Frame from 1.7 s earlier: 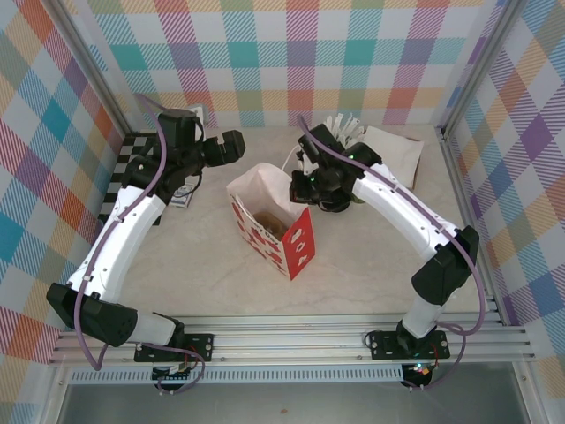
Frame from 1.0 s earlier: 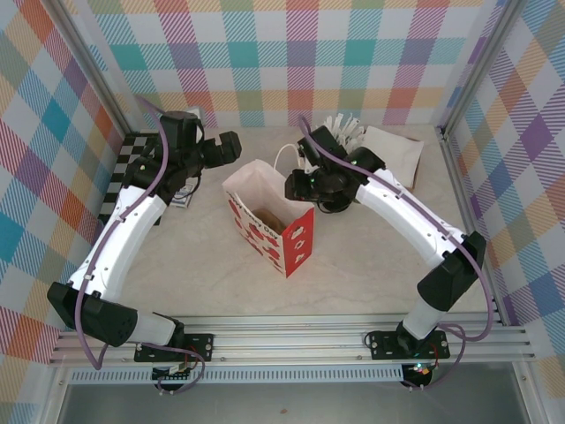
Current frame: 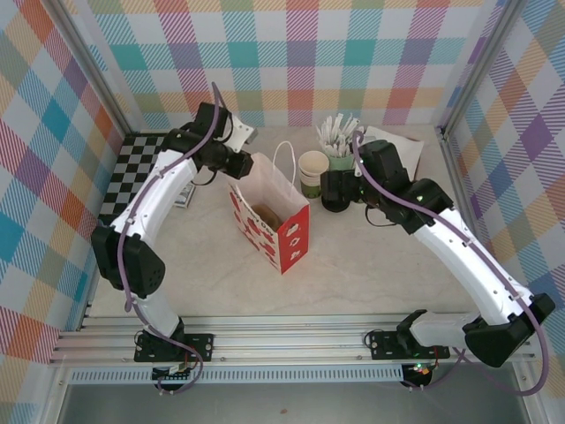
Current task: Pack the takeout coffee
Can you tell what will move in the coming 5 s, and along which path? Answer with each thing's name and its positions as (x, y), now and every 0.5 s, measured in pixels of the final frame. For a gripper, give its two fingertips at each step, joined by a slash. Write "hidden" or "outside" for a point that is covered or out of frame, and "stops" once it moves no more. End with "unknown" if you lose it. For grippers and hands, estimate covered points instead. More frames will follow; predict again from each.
green coffee cup with black lid: (361, 185) (361, 185) (361, 185) (361, 185) (361, 185) (362, 188) (364, 205) (355, 226) (350, 231) stops
robot's left gripper: (246, 165)/(249, 167) (262, 159)/(264, 160) (231, 147)/(257, 157) (183, 148)/(219, 143) (177, 147)/(213, 141) (177, 147)/(213, 141) (178, 148)/(214, 140) (183, 152)/(217, 141) stops
robot's right gripper: (329, 178)/(365, 175) (352, 175)/(386, 181) (363, 181)/(393, 188) (354, 176)/(382, 179) (350, 178)/(377, 180) (353, 180)/(375, 182) (358, 196)/(380, 200) (345, 223)/(368, 227) (340, 223)/(365, 227) (339, 218)/(370, 223) (338, 220)/(370, 225)

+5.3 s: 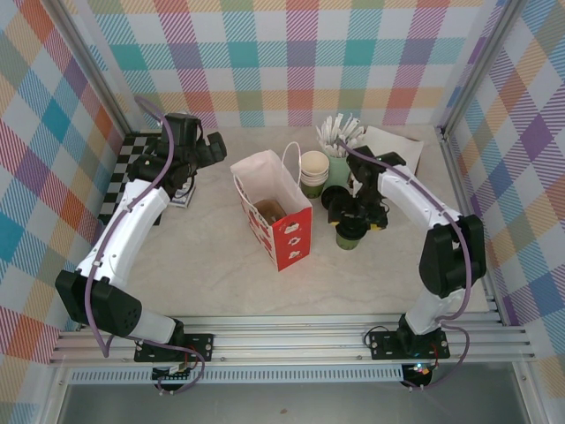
green coffee cup with black lid: (350, 231) (350, 231) (351, 232) (352, 232) (352, 232) (354, 232) (358, 229) (359, 224) (356, 208) hidden hidden
robot's left gripper: (180, 155)/(214, 144) (179, 155)/(213, 144) (179, 157)/(213, 146) (179, 157)/(213, 146) (179, 157)/(213, 146) (180, 157)/(214, 146) (188, 154)/(222, 144) (194, 153)/(227, 144) (199, 148)/(232, 140) (208, 154)/(240, 144) (213, 156)/(243, 146)
robot's right gripper: (335, 224)/(367, 228) (335, 227)/(368, 229) (336, 230)/(368, 231) (337, 232)/(370, 231) (338, 232)/(369, 231) (340, 232)/(367, 230) (345, 230)/(372, 227) (347, 226)/(375, 224) (342, 210)/(372, 206) (317, 171)/(349, 162) (275, 176)/(304, 158)

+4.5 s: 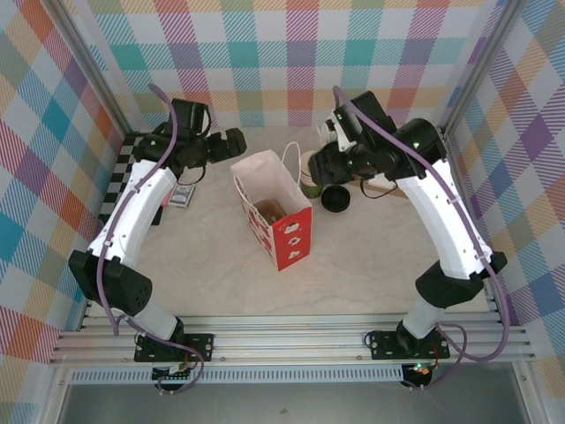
robot's left gripper: (208, 153)/(240, 144) (213, 156)/(243, 146) (220, 157)/(244, 149) (219, 162)/(240, 157) (220, 176)/(243, 171) (228, 186)/(239, 183) (234, 188)/(235, 188) (239, 190)/(239, 190) (245, 189)/(245, 189) (249, 191)/(250, 190) (252, 196)/(252, 196)
robot's right gripper: (318, 171)/(350, 163) (276, 176)/(305, 158) (262, 189)/(291, 175) (258, 205)/(286, 193) (261, 208)/(288, 196) (261, 207)/(289, 196) (266, 203)/(294, 193) (269, 206)/(297, 197) (267, 212)/(294, 202) (263, 212)/(290, 203) (266, 216)/(293, 206)

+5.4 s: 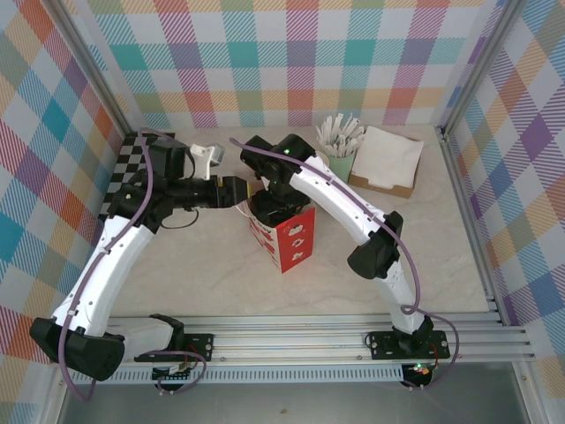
robot's left gripper: (235, 190)/(250, 189) (222, 157)/(241, 160) (241, 157)/(258, 166) (247, 163)/(257, 171) (252, 167)/(253, 167) (256, 167)/(257, 167) stops
robot's right gripper: (266, 219)/(292, 207) (268, 222)/(294, 210) (268, 222)/(294, 210) (268, 221)/(294, 209) (267, 222)/(294, 210) (270, 220)/(296, 209) (269, 205)/(297, 195) (270, 219)/(297, 208) (271, 225)/(298, 214) (273, 228)/(299, 216) (275, 231)/(301, 218)

